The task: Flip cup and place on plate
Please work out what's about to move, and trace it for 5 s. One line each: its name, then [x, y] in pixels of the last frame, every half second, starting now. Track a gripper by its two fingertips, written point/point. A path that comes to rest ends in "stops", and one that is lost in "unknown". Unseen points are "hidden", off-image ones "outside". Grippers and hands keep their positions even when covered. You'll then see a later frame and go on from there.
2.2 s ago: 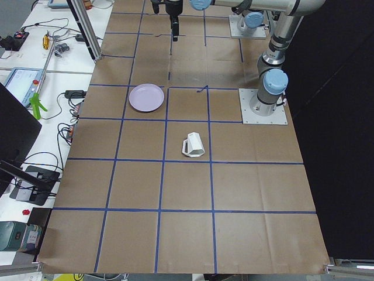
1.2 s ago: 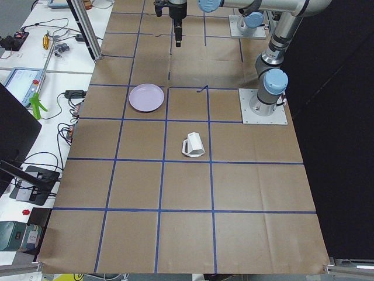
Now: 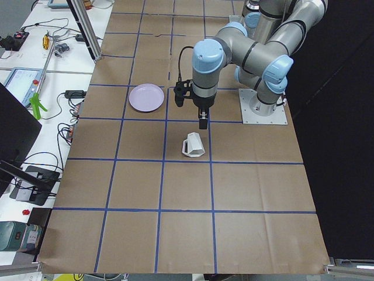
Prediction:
white faceted mug: [194, 145] [194, 145] [194, 145] [194, 145] [194, 145] [194, 144] [193, 144] [191, 135] [188, 125] [184, 113] [169, 95]
robot's left gripper: [203, 129]/[203, 110] [205, 148]/[204, 127] [203, 161]/[202, 143] [204, 157]/[203, 143] [204, 153]/[203, 141] [200, 151]/[199, 140] [199, 146]/[199, 140] [199, 142]/[199, 142] [198, 133]/[198, 133] [190, 110]/[190, 109] [171, 85]/[171, 84]

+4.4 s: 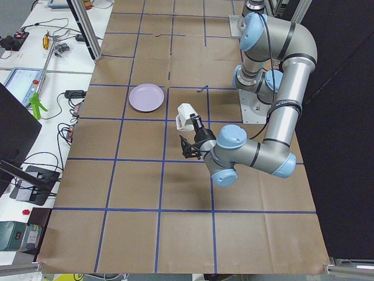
white faceted mug: [186, 117] [172, 98] [157, 80] [147, 69] [147, 79] [147, 88] stops
robot's left gripper: [192, 115]/[192, 115] [176, 90]/[176, 89] [157, 68]/[157, 68] [150, 55]/[150, 55] [150, 67]/[150, 67] [152, 80]/[152, 79] [151, 82]/[152, 82] [149, 84]/[151, 79] [149, 75]/[152, 65] [164, 52]/[164, 41] [176, 41]/[176, 31]

